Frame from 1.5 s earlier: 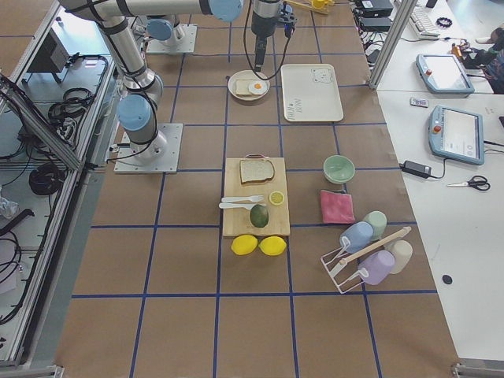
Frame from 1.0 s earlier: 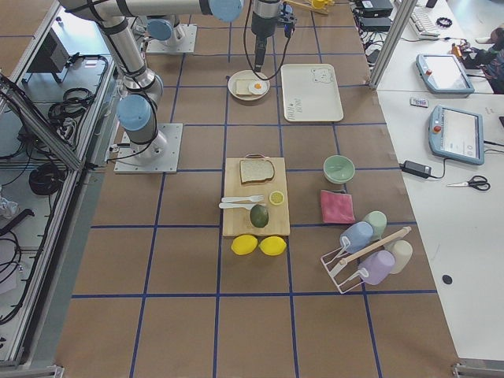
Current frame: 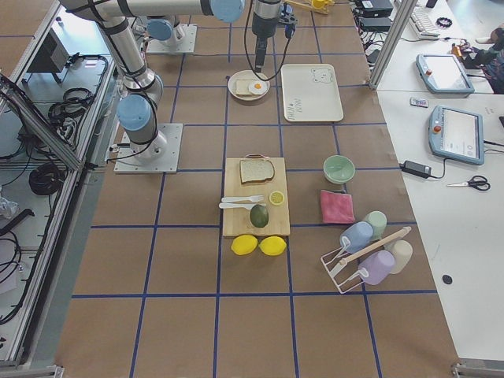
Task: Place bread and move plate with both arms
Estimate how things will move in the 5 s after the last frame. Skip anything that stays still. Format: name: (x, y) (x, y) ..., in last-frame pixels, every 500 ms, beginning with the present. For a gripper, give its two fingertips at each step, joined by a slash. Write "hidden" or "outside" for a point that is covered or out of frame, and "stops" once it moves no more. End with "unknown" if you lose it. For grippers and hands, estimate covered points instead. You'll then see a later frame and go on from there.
robot's right gripper: (259, 56)/(258, 72) (260, 55)/(258, 71) (260, 55)/(258, 70) (260, 55)/(258, 70) (260, 55)/(258, 70) (260, 57)/(259, 72) (263, 71)/(262, 87) (268, 105)/(265, 121) (267, 136)/(263, 152) (270, 151)/(265, 166) (270, 155)/(265, 170)

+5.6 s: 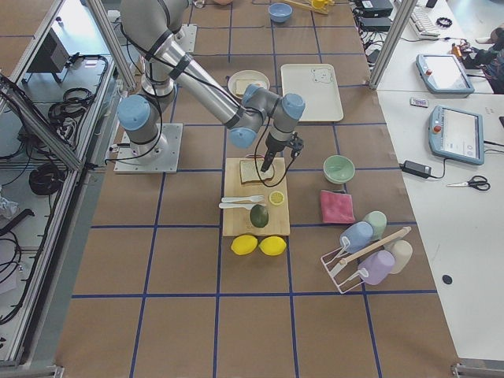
bread slice with brown crust: (257, 171) (257, 171) (259, 167) (265, 155) (271, 143) (274, 128) (268, 104) (262, 80) (251, 74) (250, 76) (250, 80)
robot's right gripper: (268, 159)/(263, 171) (266, 162)/(263, 170) (265, 165)/(264, 168) (268, 164)/(267, 166) (273, 151)/(272, 153) (285, 117)/(285, 119) (280, 87)/(279, 89) (269, 73)/(268, 75) (257, 68)/(256, 69) (253, 71)/(252, 72) (255, 77)/(254, 78)

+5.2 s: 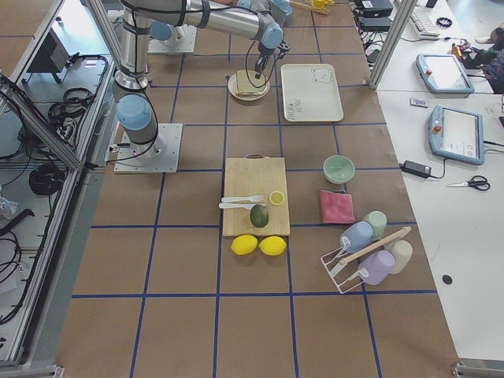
robot's left gripper: outside outside outside outside outside/(260, 1) (260, 22)/(260, 31) (257, 46)/(257, 54) (252, 53)/(253, 63) (248, 64)/(249, 73) stops
robot's right gripper: (258, 77)/(257, 78) (269, 67)/(263, 76) (279, 57)/(273, 68) (281, 57)/(277, 70) (274, 58)/(272, 72) (265, 53)/(264, 68) (260, 54)/(260, 68) stops

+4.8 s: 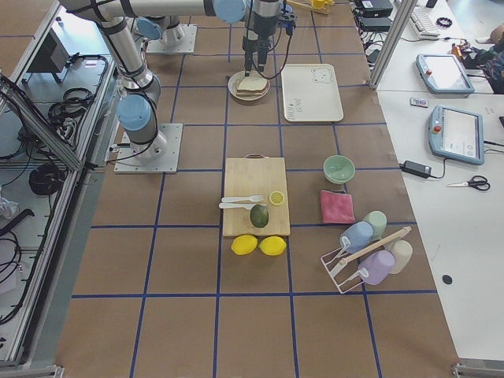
bread slice with brown crust: (251, 83) (251, 83) (251, 83) (251, 83) (256, 80) (262, 77) (276, 70) (303, 59) (312, 61) (311, 70) (311, 79)
round cream plate: (249, 86) (249, 86) (249, 86) (249, 86) (254, 82) (259, 79) (272, 72) (300, 61) (309, 64) (308, 72) (308, 81)
bread slice with fried egg: (250, 87) (250, 87) (250, 87) (250, 87) (255, 85) (260, 81) (274, 75) (301, 64) (309, 66) (309, 75) (309, 84)
robot's left gripper: (246, 67)/(247, 76) (246, 67)/(246, 75) (247, 67)/(247, 75) (247, 70)/(247, 76) (248, 75)/(248, 75) (253, 70)/(253, 70) (266, 57)/(266, 58) (295, 44)/(295, 44) (308, 55)/(309, 56) (306, 66)/(306, 66) (304, 69)/(304, 70)

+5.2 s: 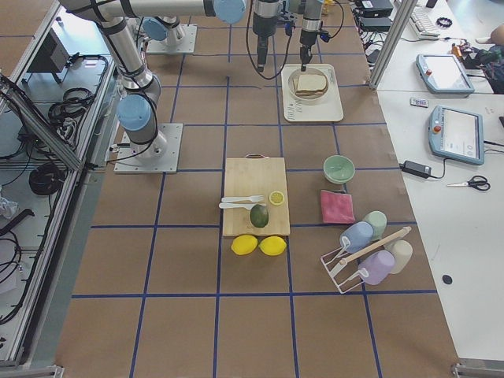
robot's left gripper: (303, 70)/(303, 71) (302, 66)/(304, 69) (299, 31)/(301, 40) outside/(282, 2) outside stops

